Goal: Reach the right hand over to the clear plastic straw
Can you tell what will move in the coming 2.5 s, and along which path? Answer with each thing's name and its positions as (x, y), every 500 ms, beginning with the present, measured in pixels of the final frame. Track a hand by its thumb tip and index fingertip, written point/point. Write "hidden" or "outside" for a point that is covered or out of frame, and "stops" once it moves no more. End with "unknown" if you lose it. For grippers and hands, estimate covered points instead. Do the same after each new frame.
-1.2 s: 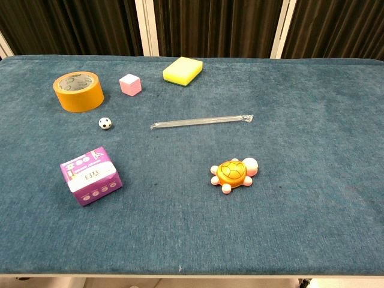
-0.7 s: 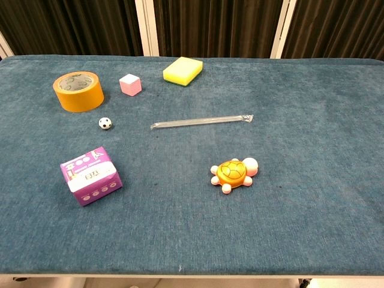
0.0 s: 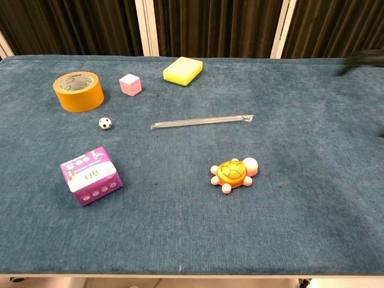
clear plastic straw: (202, 121) (202, 121) (202, 121) (202, 121) (198, 115) (188, 84)
right robot hand: (379, 136)/(338, 75) (283, 120)/(260, 89) (230, 122)/(220, 104) (216, 126)/(212, 114) (209, 118)/(208, 111) (200, 89)/(199, 82)

